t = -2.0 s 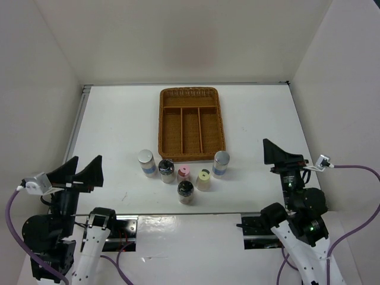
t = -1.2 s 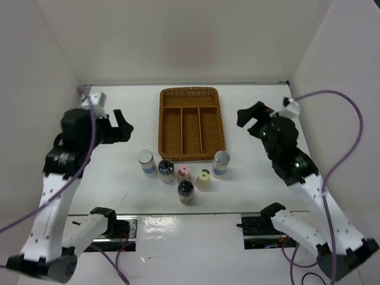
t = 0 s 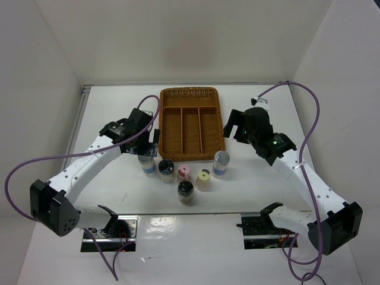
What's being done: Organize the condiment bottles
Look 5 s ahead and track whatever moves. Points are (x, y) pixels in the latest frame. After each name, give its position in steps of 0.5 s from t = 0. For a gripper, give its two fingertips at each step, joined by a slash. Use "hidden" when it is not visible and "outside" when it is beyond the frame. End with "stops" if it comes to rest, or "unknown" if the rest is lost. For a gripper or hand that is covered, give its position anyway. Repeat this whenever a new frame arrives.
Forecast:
silver-lidded jar with blue label: (147, 163) (147, 163) (147, 163) (148, 145) (157, 111) (167, 111) (171, 110) stops
robot's left gripper: (133, 151)/(154, 154) (134, 155)/(154, 158) (139, 157)/(153, 159) (139, 135)/(154, 137) (150, 106)/(165, 107) (161, 103)/(174, 105) (165, 103)/(178, 106) (165, 106)/(178, 108) (162, 104)/(180, 108) (157, 99)/(176, 104) (149, 100)/(169, 104)
robot's right gripper: (225, 129)/(245, 134) (224, 130)/(244, 135) (224, 130)/(244, 135) (223, 132)/(243, 137) (222, 133)/(243, 136) (220, 136)/(240, 138) (216, 142)/(236, 142) (212, 149)/(232, 147) (211, 153)/(231, 151) (209, 159)/(228, 157) (214, 163)/(228, 162)

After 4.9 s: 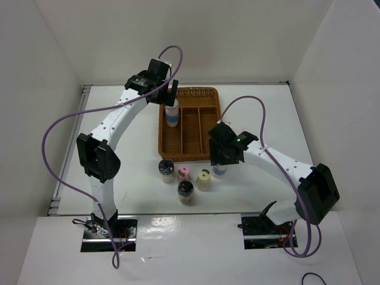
silver-lidded jar with blue label: (220, 164) (219, 153) (197, 120) (181, 115) (176, 122) (174, 127) (171, 128) stops
robot's left gripper: (150, 98)/(170, 103) (138, 103)/(159, 106) (113, 116)/(132, 112) (113, 124)/(132, 119) (113, 127)/(132, 122) (113, 127)/(132, 122) (114, 127)/(133, 122) (117, 132)/(135, 127) (117, 135)/(136, 131) stops
robot's right gripper: (214, 163)/(228, 162) (212, 153)/(227, 152) (192, 119)/(207, 117) (176, 116)/(189, 113) (170, 124)/(183, 120) (168, 128)/(180, 124) (164, 126)/(182, 120) (178, 128)/(198, 121) (160, 173)/(175, 161) (163, 167)/(174, 159) (162, 165)/(169, 159)

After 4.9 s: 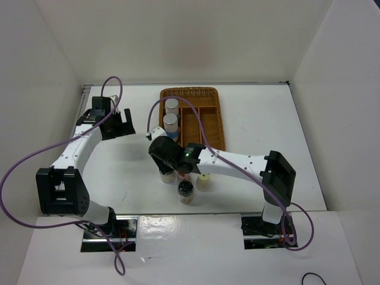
black-lidded glass jar: (167, 170) (167, 170) (167, 170) (166, 158) (189, 136) (199, 122) (195, 114) (192, 112) (191, 115) stops
robot's right gripper: (161, 165)/(170, 159) (164, 164)/(167, 162) (164, 164)/(167, 162) (165, 150)/(167, 149) (189, 123)/(192, 122) (203, 108)/(206, 107) (195, 103)/(197, 102) (190, 101)/(192, 100) (189, 106)/(191, 105) (185, 114)/(202, 109) (185, 126)/(205, 119)

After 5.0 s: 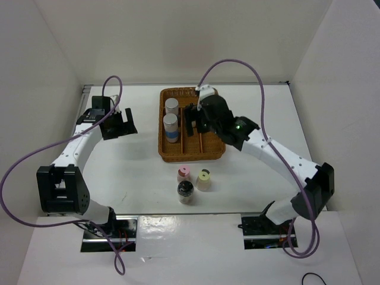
black-lidded glass jar: (185, 192) (185, 192) (185, 192) (186, 192) (187, 192) (185, 192) (180, 184) (181, 156) (193, 130) (191, 124) (191, 126)
robot's right gripper: (185, 126)/(205, 119) (181, 169)/(195, 163) (179, 183)/(190, 176) (182, 183)/(190, 178) (182, 185)/(191, 180) (183, 185)/(189, 182) (178, 175)/(184, 171) (181, 149)/(187, 145) (190, 122)/(196, 120) (188, 116)/(193, 114) (188, 120)/(193, 118)

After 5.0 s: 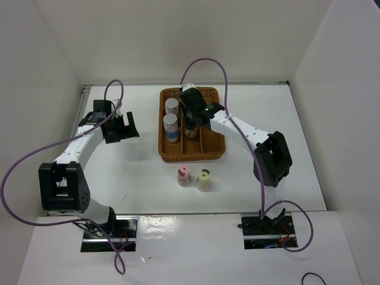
pink-capped spice bottle: (184, 175) (184, 175) (184, 175) (184, 175) (184, 175) (184, 175) (184, 175) (188, 166) (194, 150) (208, 116) (207, 97)
robot's left gripper: (121, 140)/(138, 135) (122, 137)/(139, 133) (137, 133)/(154, 134) (173, 157)/(190, 164) (172, 159)/(190, 166) (173, 161)/(191, 169) (175, 165)/(190, 171) (178, 168)/(188, 173) (188, 142)/(199, 147) (202, 107)/(213, 112) (200, 87)/(211, 92)
robot's right gripper: (188, 120)/(194, 118) (186, 121)/(196, 118) (193, 123)/(213, 120) (213, 140)/(234, 141) (219, 147)/(240, 151) (226, 145)/(246, 151) (233, 143)/(252, 151) (232, 143)/(251, 152) (229, 145)/(248, 152) (216, 153)/(235, 156) (208, 155)/(227, 154)

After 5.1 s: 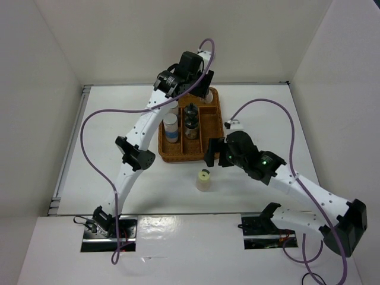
pink-capped spice bottle: (205, 93) (210, 105) (208, 111) stops
yellow-capped spice bottle: (204, 180) (204, 180) (204, 180) (204, 180) (204, 180) (204, 180) (204, 180) (203, 180) (203, 173) (207, 148) (224, 135)
robot's left gripper: (199, 89)/(209, 93) (204, 101)/(213, 105) (203, 107)/(212, 111) (204, 107)/(212, 112) (202, 108)/(215, 114) (200, 102)/(216, 109) (172, 65)/(192, 71) (154, 62)/(177, 67) (145, 64)/(170, 70) (113, 68)/(140, 69) (100, 104)/(125, 102)
robot's right gripper: (204, 158)/(223, 156) (194, 166)/(214, 160) (203, 156)/(224, 155) (203, 157)/(224, 156) (200, 161)/(220, 159) (197, 167)/(217, 163) (196, 173)/(215, 168) (196, 176)/(210, 173) (197, 174)/(208, 171) (204, 142)/(217, 141) (221, 124)/(234, 125)

